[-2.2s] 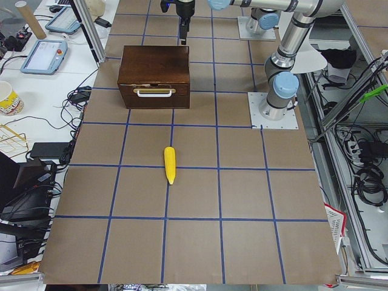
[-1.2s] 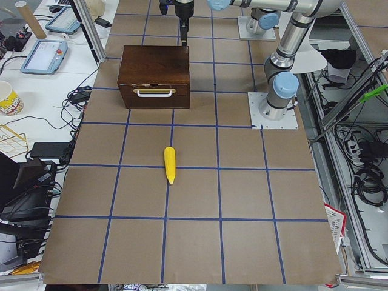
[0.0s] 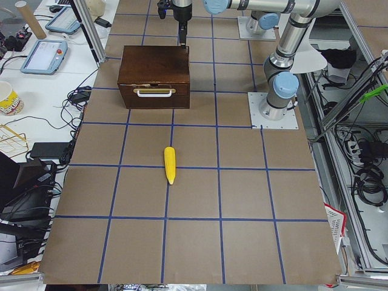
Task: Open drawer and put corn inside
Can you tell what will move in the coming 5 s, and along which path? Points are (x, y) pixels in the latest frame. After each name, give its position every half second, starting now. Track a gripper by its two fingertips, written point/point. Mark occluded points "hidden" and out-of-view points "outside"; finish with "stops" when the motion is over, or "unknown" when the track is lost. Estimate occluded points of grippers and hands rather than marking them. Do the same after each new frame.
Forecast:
robot's left gripper: (183, 49)/(184, 36) (177, 64)/(177, 50) (172, 81)/(171, 65) (165, 95)/(166, 78) (157, 106)/(160, 89) (154, 109)/(156, 93) (152, 110)/(154, 94) (152, 110)/(154, 94) (153, 111)/(154, 95) (153, 112)/(154, 96) (153, 115)/(153, 98)

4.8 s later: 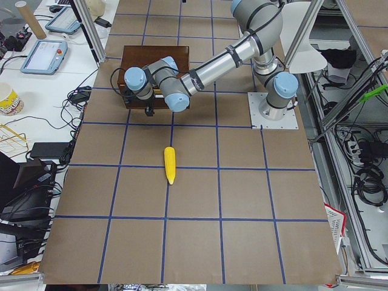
wooden drawer with white handle: (154, 87) (154, 91) (154, 94) (155, 96) (155, 99) stops
robot's left gripper: (153, 113)/(154, 96) (153, 119)/(153, 102) (154, 122)/(154, 106) (155, 125)/(154, 108) (154, 130)/(154, 113) (154, 130)/(153, 113) (153, 130)/(153, 113) (155, 131)/(158, 114) (160, 139)/(168, 124) (162, 147)/(175, 134) (163, 154)/(180, 145)

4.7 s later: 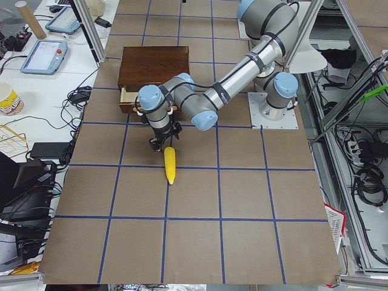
yellow corn cob: (170, 165) (170, 165) (170, 165) (170, 165) (170, 165) (170, 165) (169, 165) (167, 165) (162, 152) (155, 131) (148, 109)
robot's left gripper: (162, 151)/(177, 138) (165, 156)/(182, 148) (166, 161)/(184, 155) (162, 162)/(180, 158) (162, 164)/(180, 160) (160, 164)/(177, 160) (163, 164)/(172, 162) (165, 163)/(170, 163) (162, 160)/(167, 159) (154, 143)/(158, 140) (144, 111)/(148, 107)

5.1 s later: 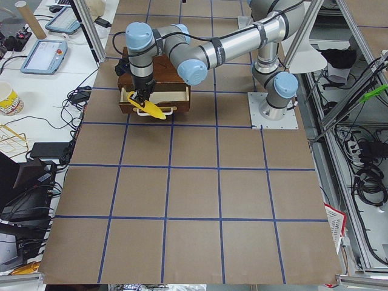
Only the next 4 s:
yellow corn cob: (147, 106) (145, 92) (147, 91) (149, 91) (150, 93) (151, 95) stops
robot's left gripper: (143, 107)/(147, 104) (143, 93)/(144, 89) (147, 93)/(147, 89) (148, 94)/(148, 90) (148, 94)/(148, 90) (147, 98)/(148, 83) (147, 88)/(149, 74) (159, 60)/(163, 48) (179, 43)/(182, 33)

